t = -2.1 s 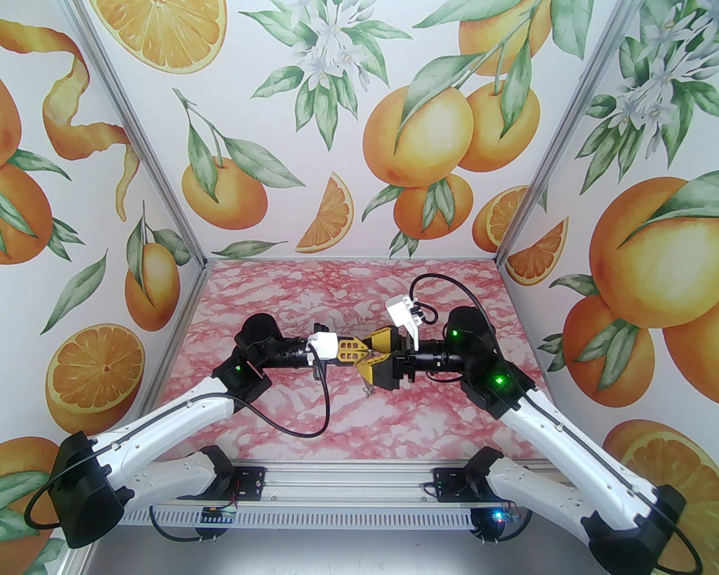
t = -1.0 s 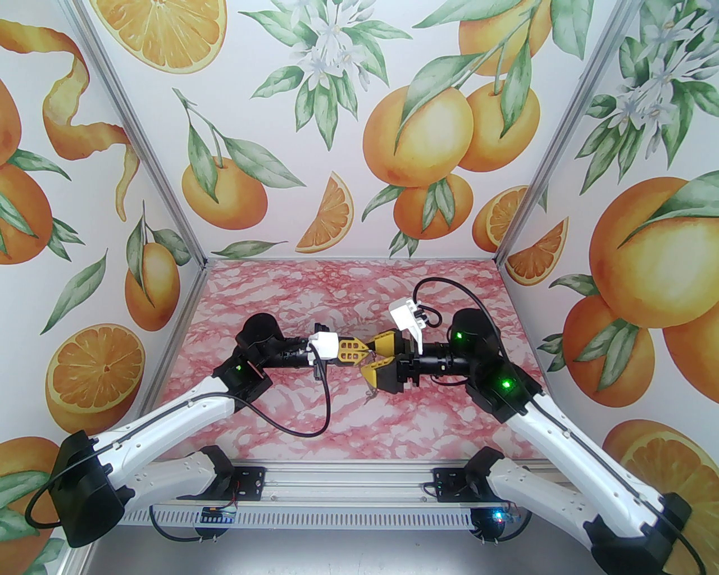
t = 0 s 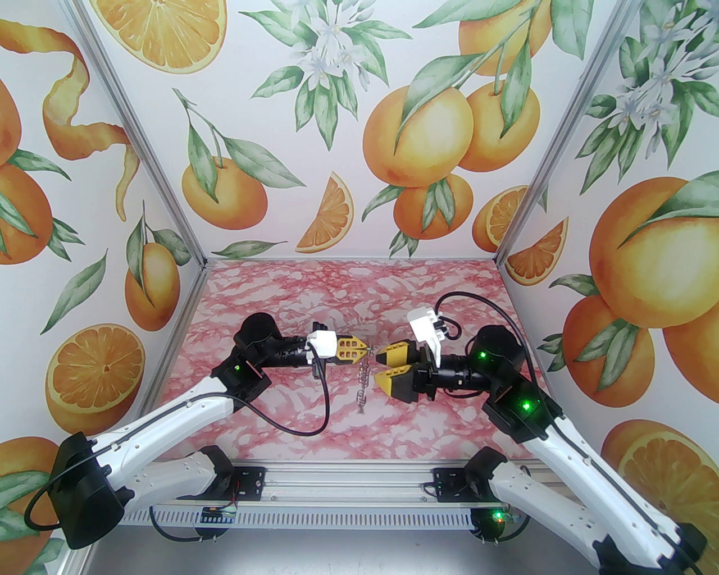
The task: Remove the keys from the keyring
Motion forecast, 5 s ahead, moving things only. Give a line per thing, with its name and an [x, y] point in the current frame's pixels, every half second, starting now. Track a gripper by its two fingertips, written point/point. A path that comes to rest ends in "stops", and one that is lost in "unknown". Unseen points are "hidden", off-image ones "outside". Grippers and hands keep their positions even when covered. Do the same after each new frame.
metal key holder plate with rings: [363, 363] [363, 362] [362, 360] [360, 359] [358, 357] [364, 367] [360, 364] [363, 352] stops
small silver key: [361, 403] [357, 399] [354, 395] [352, 393] [351, 392] [352, 417] [347, 402] [368, 383] [374, 383] [356, 388] [354, 377]
right gripper: [375, 357]/[373, 376] [386, 343]/[379, 362] [393, 334]/[383, 352] [383, 342]/[374, 358] [372, 349]/[366, 365] [373, 358]/[372, 361] [379, 354]/[377, 356] [373, 355]/[371, 358] [360, 353]/[359, 356] [371, 342]/[370, 344] [362, 341]/[360, 343]

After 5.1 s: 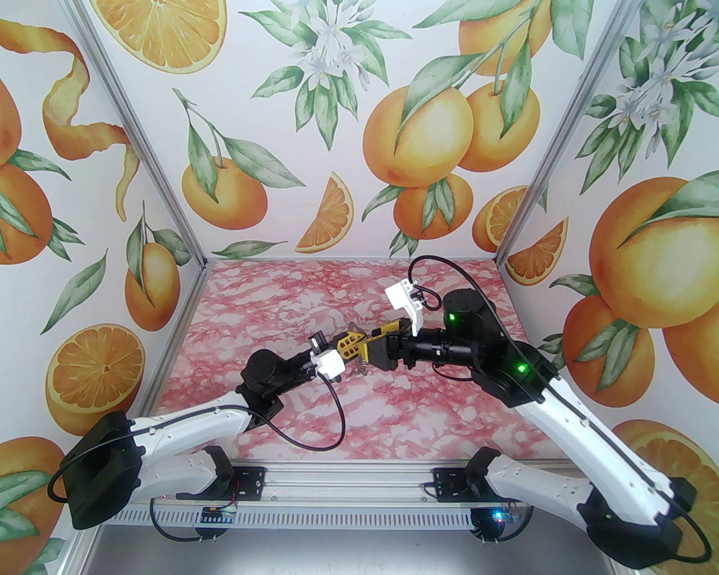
small silver key: [355, 374] [380, 377] [370, 373] [356, 377] [375, 378] [369, 375] [369, 375] [370, 376] stops
right gripper: [358, 341]/[357, 344] [357, 340]/[356, 343] [364, 346]/[363, 348] [364, 339]/[363, 341] [365, 335]/[364, 337] [370, 335]/[369, 337] [374, 335]/[374, 337] stops

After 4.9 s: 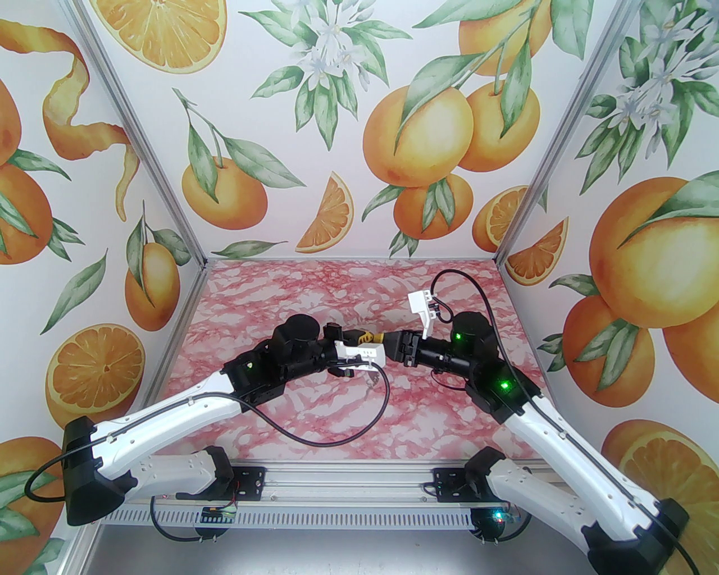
right gripper: [377, 337]/[377, 339] [380, 340]/[380, 344] [389, 339]/[384, 346] [390, 335]/[385, 353] [388, 337]/[384, 352] [386, 339]/[382, 351] [384, 341]/[381, 350] [380, 341]/[379, 345] [381, 346]/[380, 348] [378, 345]/[377, 347] [373, 342]/[372, 344]

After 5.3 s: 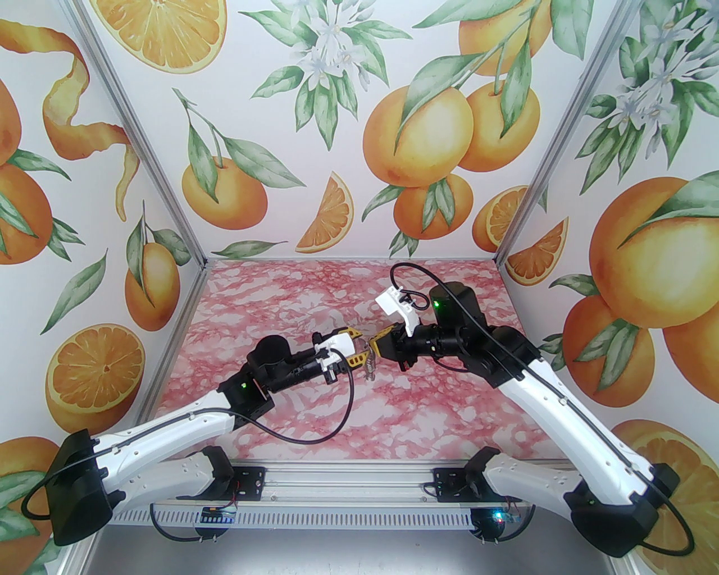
left gripper: [363, 334]/[372, 351] [365, 336]/[371, 361] [370, 339]/[373, 357] [370, 338]/[372, 356] [368, 335]/[371, 350] [367, 331]/[371, 345] [369, 332]/[372, 344] [370, 331]/[372, 340] [371, 330]/[372, 335] [372, 329]/[373, 332] [376, 328]/[376, 330]
right gripper: [370, 340]/[368, 343] [367, 344]/[366, 346] [368, 344]/[367, 346] [367, 341]/[366, 344] [368, 340]/[367, 343] [370, 339]/[368, 341] [371, 336]/[370, 339] [371, 334]/[370, 336] [374, 331]/[373, 333] [378, 329]/[377, 331] [381, 330]/[380, 332]

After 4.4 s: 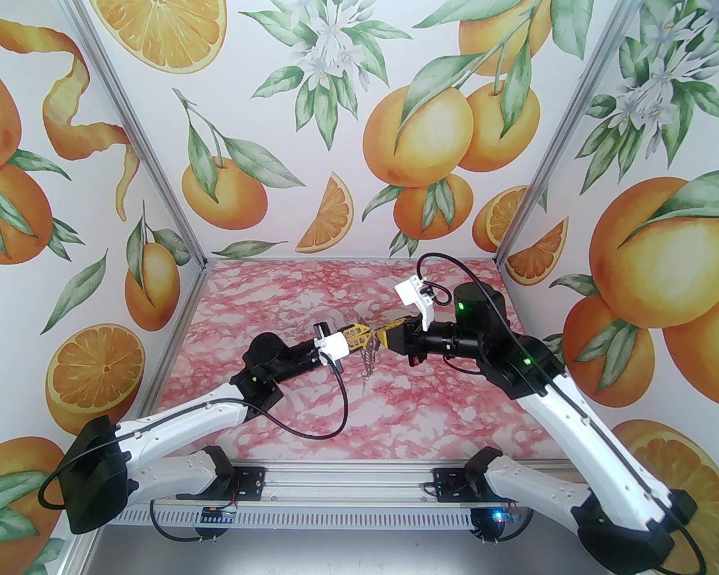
metal key holder plate with rings: [368, 340] [368, 339] [372, 338] [373, 337] [374, 343] [372, 358] [370, 354] [369, 352] [371, 350] stops
small silver key: [364, 382] [365, 377] [373, 378] [371, 380] [372, 391] [378, 413] [375, 407] [365, 389] [373, 387] [376, 388] [382, 383]
left gripper: [372, 329]/[373, 332] [375, 328]/[375, 331] [376, 326]/[377, 330] [376, 326]/[379, 334] [373, 325]/[377, 337] [367, 319]/[375, 343] [364, 321]/[372, 349] [368, 323]/[373, 351] [373, 323]/[376, 346] [374, 324]/[376, 340] [375, 326]/[376, 335]

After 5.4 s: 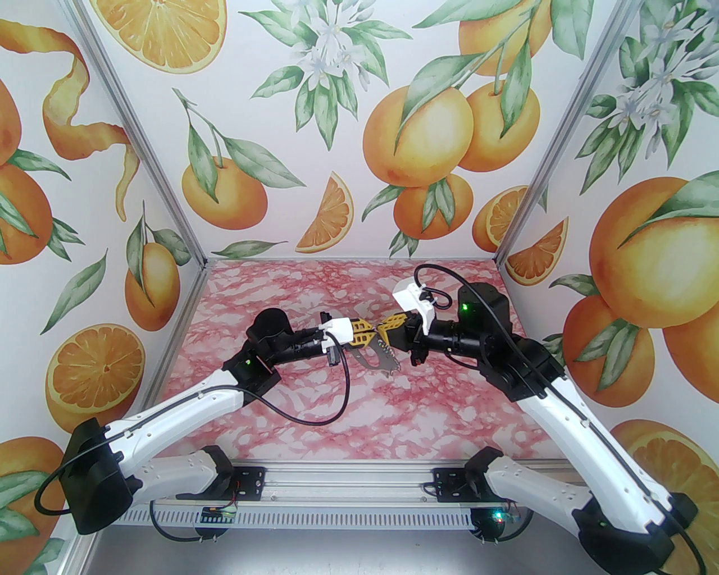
small silver key: [390, 375] [393, 374] [396, 371] [398, 368] [398, 368] [387, 373] [377, 377] [367, 384] [369, 392] [387, 393] [406, 402]

